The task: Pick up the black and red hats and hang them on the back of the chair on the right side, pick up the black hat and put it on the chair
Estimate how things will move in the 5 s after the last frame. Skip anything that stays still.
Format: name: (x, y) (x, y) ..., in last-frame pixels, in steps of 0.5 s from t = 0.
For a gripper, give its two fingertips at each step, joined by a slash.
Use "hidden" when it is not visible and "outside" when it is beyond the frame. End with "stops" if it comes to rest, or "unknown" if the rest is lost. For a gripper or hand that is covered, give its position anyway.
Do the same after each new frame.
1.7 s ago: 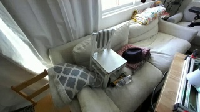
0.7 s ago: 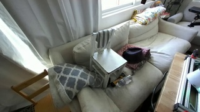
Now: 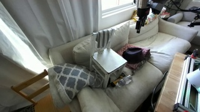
black hat: (133, 55) (133, 55) (133, 55) (133, 55) (133, 55) (133, 55) (133, 55) (133, 56) (133, 56) (133, 56) (132, 52)
gripper: (142, 26)/(138, 33) (141, 32)/(138, 38) (141, 35)/(137, 41) (136, 47)/(134, 52) (137, 47)/(137, 52) (136, 48)/(136, 53) (134, 51)/(135, 56) (132, 52)/(133, 57) (132, 54)/(131, 57) (131, 56)/(131, 56) (131, 49)/(130, 50)

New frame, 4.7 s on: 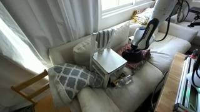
black hat: (132, 55) (131, 49) (130, 42) (128, 36) (123, 31) (119, 32) (117, 35) (116, 36) stops
red hat: hidden hidden hidden (126, 36) (121, 32) (117, 33) (115, 36) (114, 36) stops
gripper: (131, 54)/(131, 55) (131, 44)/(131, 45) (130, 37)/(130, 38) (129, 32)/(129, 33) (125, 26)/(125, 27) (121, 29)/(121, 30) (119, 33)/(119, 34) (118, 35)/(119, 37) (121, 30)/(121, 33) (123, 29)/(122, 31) (123, 28)/(122, 30)

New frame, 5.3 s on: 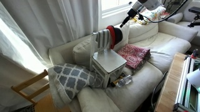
gripper: (122, 26)/(121, 28) (119, 25)/(118, 25) (116, 25)/(115, 26) (113, 26)/(113, 27) (113, 26)/(113, 27) (114, 27)/(114, 27) (114, 27)/(114, 27) (115, 26)/(114, 26) (115, 26)/(113, 26) (113, 27)/(113, 27) (113, 27)/(113, 27)

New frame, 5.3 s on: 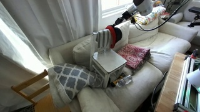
black hat: (115, 35) (115, 35) (116, 33) (117, 33) (118, 33) (121, 32) (125, 31) (128, 32) (131, 33) (133, 36) (132, 42)
gripper: (113, 27)/(113, 27) (114, 26)/(114, 26) (115, 25)/(115, 25) (117, 23)/(117, 23) (120, 24)/(120, 24) (124, 22)/(124, 22) (128, 20)/(128, 20) (135, 23)/(135, 23) (138, 23)/(138, 23) (139, 24)/(139, 24) (136, 30)/(136, 30)

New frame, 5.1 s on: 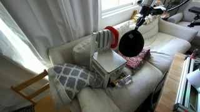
black hat: (132, 43) (128, 47) (127, 49) (125, 51) (119, 52) (115, 54) (112, 58) (113, 59) stops
gripper: (136, 31)/(136, 31) (132, 36)/(132, 36) (128, 43)/(128, 43) (123, 48)/(123, 48) (114, 51)/(114, 52) (109, 56)/(109, 56) (107, 59)/(107, 60) (105, 57)/(106, 61) (110, 50)/(113, 54) (125, 32)/(131, 31) (137, 17)/(143, 12)

